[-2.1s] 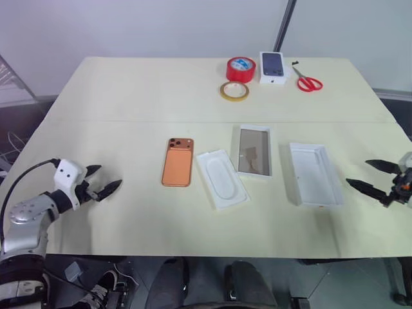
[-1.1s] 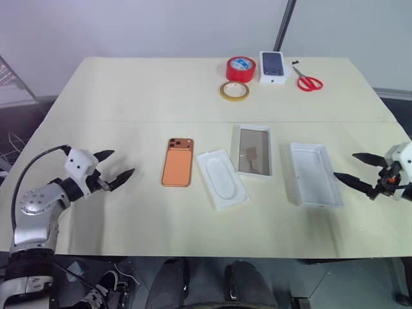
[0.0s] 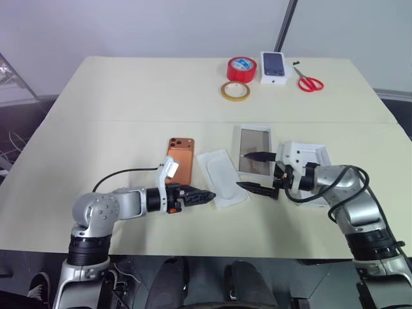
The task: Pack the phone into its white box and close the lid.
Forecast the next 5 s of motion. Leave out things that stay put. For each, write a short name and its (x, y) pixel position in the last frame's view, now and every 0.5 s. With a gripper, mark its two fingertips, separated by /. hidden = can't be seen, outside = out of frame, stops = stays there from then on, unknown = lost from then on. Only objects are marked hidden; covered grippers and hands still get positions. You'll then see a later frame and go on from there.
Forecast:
white insert tray: (223, 179) (225, 179) (217, 168) (207, 154) (212, 153) (221, 157) (231, 162) stops
white box base with brown interior: (254, 152) (257, 153) (259, 153) (260, 153) (257, 156) (246, 160) (235, 163) stops
left gripper: (210, 192)/(216, 195) (221, 187)/(216, 192) (212, 181)/(209, 183) (201, 169)/(198, 171) (205, 165)/(202, 168) (213, 166)/(211, 168) (222, 167)/(219, 168) (206, 159)/(202, 162) (180, 157)/(176, 160) (165, 158)/(161, 161) (175, 158)/(171, 161)
right gripper: (243, 156)/(236, 183) (245, 155)/(237, 182) (250, 163)/(244, 181) (257, 172)/(254, 179) (260, 171)/(255, 178) (262, 164)/(256, 176) (264, 157)/(257, 174) (247, 151)/(244, 158) (230, 150)/(228, 154) (208, 142)/(207, 144) (198, 163)/(196, 166)

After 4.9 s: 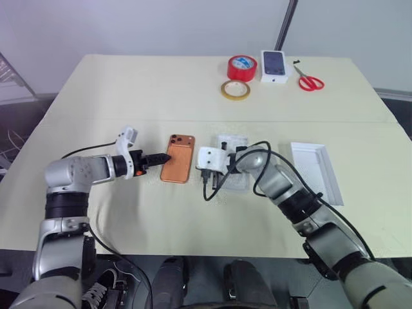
orange phone: (178, 159) (180, 155) (175, 157) (176, 156) (178, 154) (180, 151) (191, 128) (200, 146) (206, 156) (211, 156) (216, 156)
white insert tray: (232, 162) (232, 164) (230, 163) (230, 163) (231, 162) (232, 162) (215, 159) (212, 160) (211, 161) (214, 162) (218, 163)
white box base with brown interior: (232, 164) (232, 165) (230, 164) (230, 164) (231, 164) (232, 164) (215, 160) (212, 162) (211, 162) (214, 163) (218, 164)
left gripper: (171, 157)/(167, 160) (191, 162)/(187, 164) (183, 166)/(179, 168) (182, 166)/(179, 168) (184, 164)/(181, 167) (186, 163)/(183, 166) (198, 141)/(195, 144) (207, 157)/(204, 160) (213, 162)/(208, 165) (214, 156)/(207, 161) (211, 157)/(205, 161)
right gripper: (198, 164)/(197, 167) (195, 162)/(194, 165) (195, 163)/(194, 166) (204, 169)/(203, 173) (218, 178)/(217, 184) (232, 188)/(232, 195) (218, 184)/(217, 187) (229, 173)/(227, 188) (230, 167)/(227, 181) (227, 164)/(225, 177) (228, 162)/(225, 176)

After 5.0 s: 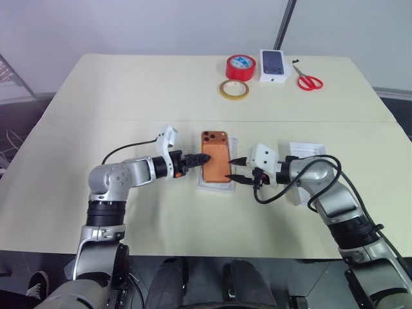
orange phone: (216, 156) (217, 158) (217, 158) (216, 164) (219, 165) (225, 166) (278, 178) (277, 178) (275, 178) stops
white insert tray: (218, 163) (218, 163) (216, 163) (216, 164) (220, 165) (225, 167) (278, 179) (277, 179) (275, 179) stops
white box base with brown interior: (218, 164) (218, 164) (216, 164) (216, 165) (220, 166) (225, 167) (278, 180) (277, 180) stops
white box lid with orange phone picture: (314, 174) (314, 174) (313, 174) (312, 174) (314, 176) (319, 177) (335, 184) stops
left gripper: (211, 157)/(205, 161) (204, 155)/(200, 159) (194, 143)/(191, 147) (191, 146)/(189, 150) (199, 154)/(197, 157) (209, 163)/(207, 166) (261, 182)/(259, 184) (259, 178)/(257, 180) (241, 166)/(245, 174) (222, 153)/(232, 169) (198, 150)/(206, 170)
right gripper: (228, 162)/(225, 176) (233, 152)/(229, 165) (223, 137)/(221, 140) (216, 164)/(215, 166) (227, 165)/(226, 168) (243, 166)/(243, 169) (294, 169)/(293, 171) (295, 174)/(294, 177) (299, 165)/(292, 178) (305, 152)/(289, 177) (311, 155)/(291, 174)

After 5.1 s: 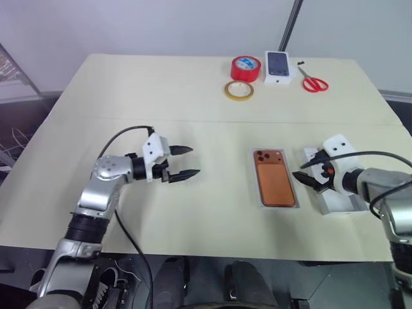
white box lid with orange phone picture: (335, 182) (334, 181) (323, 175) (289, 159) (245, 139) (234, 172) (245, 166) (264, 166) (268, 171) (270, 172) (272, 171)
left gripper: (194, 149)/(201, 171) (192, 160)/(197, 182) (194, 161)/(200, 182) (194, 156)/(203, 177) (197, 149)/(206, 169) (214, 155)/(223, 172) (235, 168)/(235, 170) (255, 162)/(255, 164) (263, 162)/(263, 164) (247, 158)/(247, 160) (249, 175)/(249, 177)
right gripper: (312, 155)/(292, 173) (313, 167)/(295, 188) (306, 178)/(299, 188) (280, 169)/(278, 170) (244, 148)/(241, 146) (236, 178)/(234, 176) (246, 168)/(244, 165) (271, 162)/(271, 158) (300, 158)/(298, 156) (292, 154)/(290, 156) (290, 155)/(288, 157)

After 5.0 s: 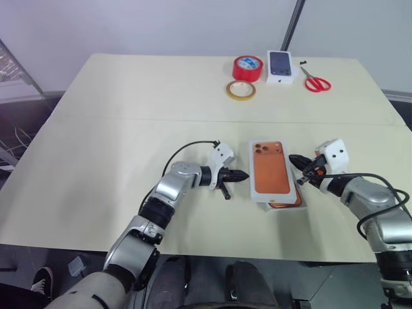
white box lid with orange phone picture: (272, 171) (277, 172) (280, 175) (281, 177) (280, 177) (280, 178) (281, 178) (281, 181) (278, 182) (281, 183) (275, 185)
left gripper: (249, 175)/(249, 177) (254, 179)/(254, 181) (258, 184)/(258, 185) (260, 186)/(259, 188) (257, 174)/(256, 176) (254, 161)/(254, 163) (255, 167)/(254, 169) (256, 170)/(256, 171) (255, 170)/(254, 172) (269, 142)/(268, 144) (268, 162)/(267, 164)
right gripper: (290, 155)/(288, 157) (296, 165)/(294, 167) (302, 177)/(301, 179) (306, 186)/(305, 188) (309, 182)/(307, 184) (305, 166)/(304, 168) (294, 164)/(294, 166) (297, 173)/(297, 175) (295, 172)/(295, 174) (297, 153)/(296, 155) (279, 186)/(278, 188)

